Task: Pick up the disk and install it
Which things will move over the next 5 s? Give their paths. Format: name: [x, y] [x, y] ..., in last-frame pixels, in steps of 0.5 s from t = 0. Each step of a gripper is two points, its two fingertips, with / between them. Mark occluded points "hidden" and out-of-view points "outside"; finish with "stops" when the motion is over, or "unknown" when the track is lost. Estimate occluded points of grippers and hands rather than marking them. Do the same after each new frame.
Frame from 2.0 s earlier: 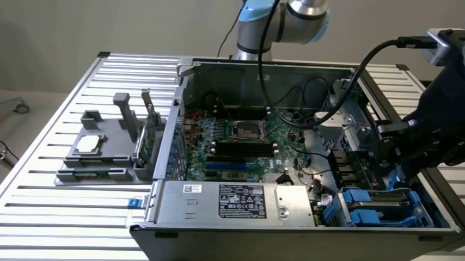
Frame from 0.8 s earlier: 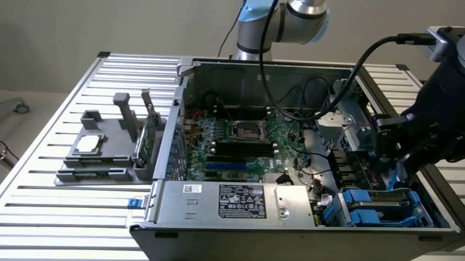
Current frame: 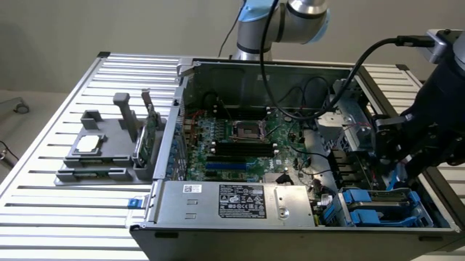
gripper: [408, 171]/[383, 169] [406, 169]/[381, 167] [406, 169]/[381, 166] [406, 170]/[381, 167] [406, 170]/[380, 167] [404, 170]/[379, 166] [402, 169]/[377, 165] [397, 169]/[381, 166] [391, 169]/[386, 168] [392, 170]/[387, 169] [395, 167]/[390, 166]

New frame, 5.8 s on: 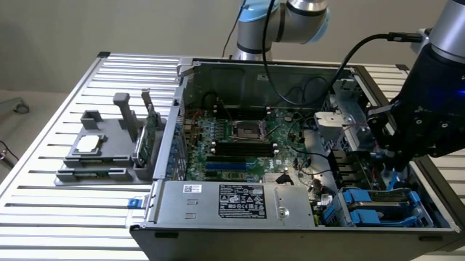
gripper: [395, 166]/[390, 165] [398, 170]/[392, 169] [402, 176]/[397, 175] [403, 180]/[398, 179] [402, 182]/[396, 181] [399, 183]/[394, 182] [397, 185]/[391, 184] [395, 186]/[389, 185] [397, 188]/[383, 185] [398, 188]/[382, 185] [404, 189]/[387, 185]

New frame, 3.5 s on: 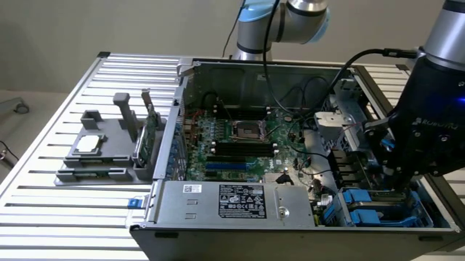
gripper: [395, 186]/[389, 185] [397, 188]/[383, 185] [398, 188]/[382, 185] [404, 189]/[387, 185] [409, 192]/[392, 188] [409, 194]/[391, 189] [410, 195]/[392, 190] [417, 195]/[399, 189] [429, 195]/[410, 189] [439, 197]/[419, 191] [439, 198]/[420, 192]

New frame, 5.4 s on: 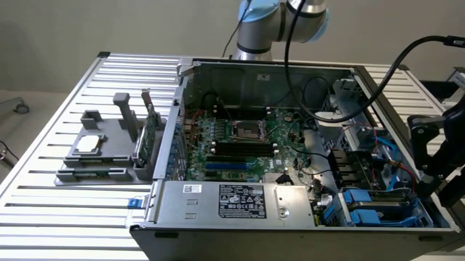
gripper: [441, 200]/[421, 194] [440, 200]/[420, 193] [435, 197]/[416, 190] [430, 197]/[412, 189] [425, 200]/[407, 192] [420, 203]/[403, 194] [415, 205]/[398, 196] [413, 205]/[397, 195] [411, 205]/[396, 194] stops

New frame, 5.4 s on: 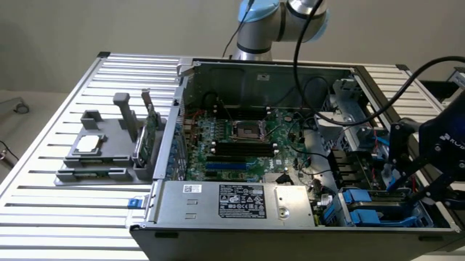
gripper: [407, 202]/[393, 190] [408, 201]/[394, 189] [411, 201]/[397, 189] [412, 201]/[399, 189] [414, 202]/[401, 189] [416, 202]/[402, 189] stops

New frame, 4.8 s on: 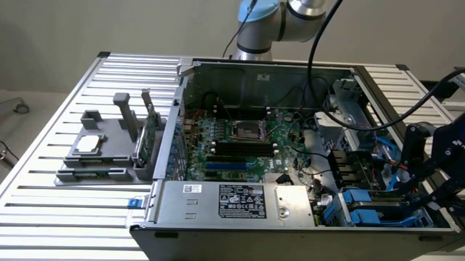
gripper: [415, 206]/[403, 192] [415, 206]/[404, 192] [414, 207]/[403, 193] [412, 206]/[403, 195] [409, 203]/[405, 198] [406, 202]/[402, 198] [408, 199]/[405, 194] [409, 199]/[405, 194] [406, 199]/[403, 194] [403, 199]/[400, 194] [400, 199]/[397, 194]

